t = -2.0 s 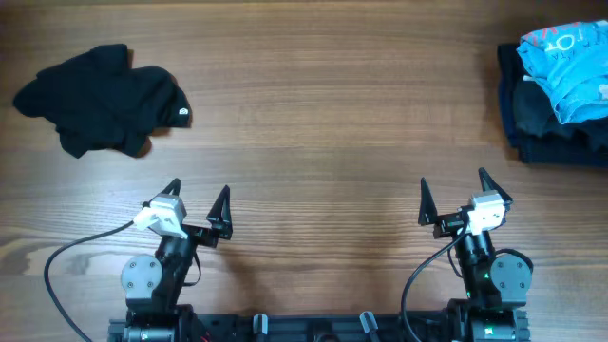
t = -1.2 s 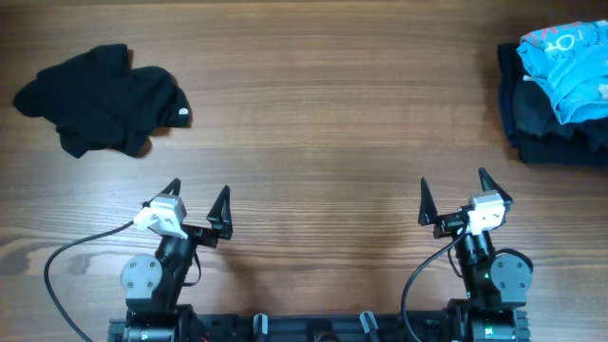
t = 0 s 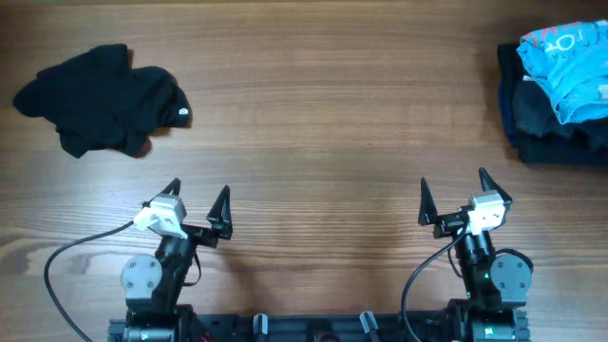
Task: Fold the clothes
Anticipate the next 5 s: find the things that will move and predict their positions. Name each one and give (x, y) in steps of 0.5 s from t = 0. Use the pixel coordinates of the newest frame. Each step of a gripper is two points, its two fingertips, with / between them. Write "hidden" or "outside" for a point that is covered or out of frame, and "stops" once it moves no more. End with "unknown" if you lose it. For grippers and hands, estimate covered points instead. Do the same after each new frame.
robot's left gripper: (180, 180)/(226, 187) (180, 180)/(226, 187) (180, 180)/(226, 187) (180, 180)/(226, 187) (180, 180)/(226, 187) (180, 180)/(226, 187) (180, 179)/(225, 186) (161, 129)/(211, 126) (166, 98)/(211, 84) (138, 125)/(176, 108) (144, 120)/(175, 104)
robot's right gripper: (426, 179)/(479, 170) (426, 179)/(479, 170) (426, 179)/(479, 170) (426, 179)/(479, 170) (426, 179)/(479, 170) (426, 179)/(479, 170) (416, 182)/(470, 162) (413, 118)/(464, 84) (374, 77)/(390, 68) (364, 94)/(382, 93) (365, 100)/(382, 98)

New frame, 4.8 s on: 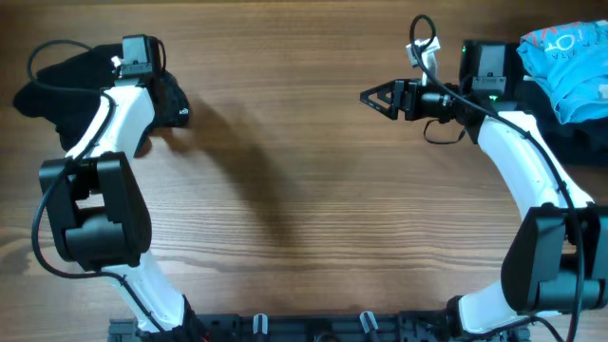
black shirt with white logo: (103, 100) (103, 100) (186, 98) (249, 95) (242, 90) (266, 106) (255, 118) (249, 108) (239, 105) (223, 127) (207, 149)
robot's left gripper: (142, 117)/(173, 102) (162, 116)/(163, 115) (142, 19)/(142, 19) outside outside outside outside outside outside outside (134, 54)/(134, 54)
robot's right gripper: (363, 97)/(379, 95) (367, 100)/(383, 98) (375, 99)/(380, 99) (382, 101)/(399, 86) (334, 118)/(353, 96) (309, 91)/(327, 68) (304, 105)/(312, 78) (265, 148)/(283, 125) (293, 136)/(298, 133) (375, 87)/(376, 87) (405, 117)/(406, 116)

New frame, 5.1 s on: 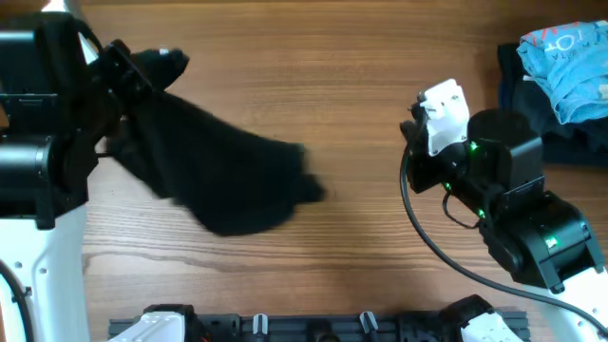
black shirt with white logo: (203, 154) (208, 121) (218, 104) (236, 113) (250, 121) (248, 126) (244, 123) (251, 120) (280, 136) (309, 152) (348, 183)
robot's left gripper: (135, 64)/(135, 64) outside outside outside (233, 31)/(234, 31) (209, 39)/(209, 39) (211, 34)/(211, 34) (213, 10)/(213, 10) (195, 7)/(195, 7) outside (208, 56)/(217, 55)
robot's right gripper: (405, 126)/(406, 126) (366, 141)/(366, 141) (315, 148)/(328, 131) (274, 170)/(284, 135) (280, 160)/(295, 126) (298, 141)/(316, 109) (311, 124)/(329, 92) (265, 149)/(277, 115) (298, 128)/(298, 128) (399, 107)/(399, 107) (418, 114)/(418, 114)

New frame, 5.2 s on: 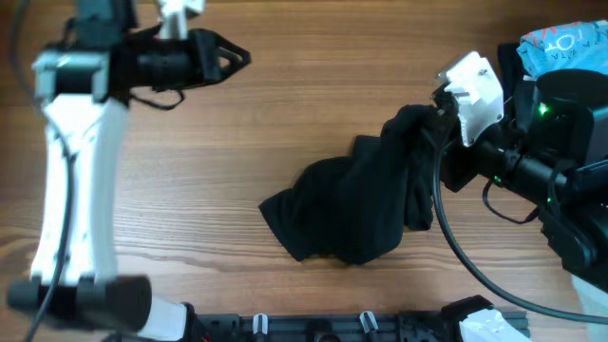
black shirt with white logo: (361, 194) (362, 192) (365, 189) (367, 187) (370, 184) (370, 183) (367, 180) (347, 158) (315, 155) (287, 136) (267, 120)
robot's left gripper: (241, 61)/(250, 59) (277, 110)/(290, 111) (288, 138)/(300, 140) (264, 185)/(272, 185) (253, 215)/(261, 214) (258, 210)/(277, 206) (270, 199)/(272, 198) (264, 139)/(264, 138) (221, 96)/(221, 96) (204, 26)/(204, 26) outside
robot's right gripper: (417, 116)/(418, 115) (410, 109)/(410, 108) (420, 97)/(421, 97) (428, 94)/(428, 94) (420, 88)/(420, 88) (418, 88)/(419, 87) (418, 89)/(420, 88) (418, 90)/(420, 89) (440, 93)/(441, 93) (399, 134)/(399, 134) (342, 144)/(342, 144)

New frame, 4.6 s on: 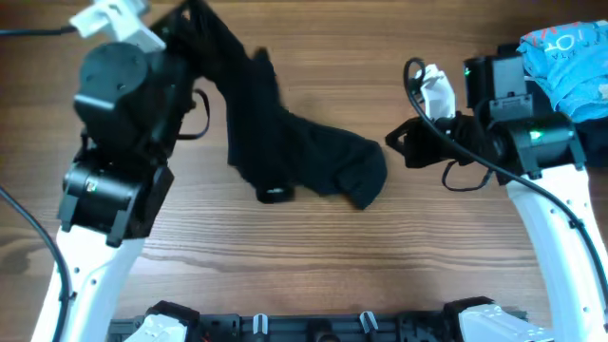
black shirt with white logo: (280, 128) (262, 118) (251, 112) (250, 113) (250, 114) (247, 114) (245, 114) (259, 122) (274, 131) (288, 136) (306, 126)
robot's left gripper: outside outside outside outside outside outside outside (78, 16)/(79, 16) (12, 63)/(13, 63) (24, 32)/(24, 32) outside
robot's right gripper: (388, 140)/(389, 140) (334, 140)/(335, 139) (313, 160)/(330, 150) (304, 174)/(332, 162) (302, 166)/(331, 158) (305, 174)/(325, 168) (338, 124)/(339, 124) (457, 64)/(457, 64) (525, 80)/(526, 80) (516, 28)/(516, 28) outside

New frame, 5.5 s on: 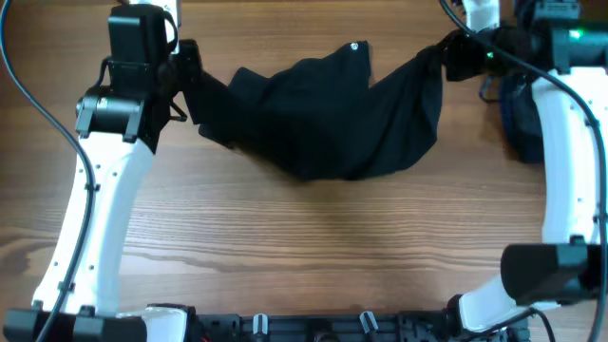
black shirt with white logo: (323, 116) (320, 99) (315, 98) (313, 99) (313, 99) (313, 99) (311, 97) (308, 93) (297, 99) (293, 105) (304, 93)
robot's left gripper: (179, 52)/(179, 52) (168, 32)/(168, 32) (168, 35)/(168, 35) (168, 38)/(169, 38) (169, 38)/(169, 38) (169, 40)/(169, 39) (169, 40)/(169, 40) (165, 36)/(165, 36) outside (23, 23)/(24, 23) outside
robot's right gripper: (434, 55)/(434, 54) (447, 2)/(449, 2) (408, 75)/(448, 82) (371, 136)/(391, 141) (378, 134)/(395, 138) (376, 133)/(390, 136) (379, 140)/(382, 140) (404, 79)/(404, 80) (457, 38)/(458, 38) (510, 36)/(511, 36) outside

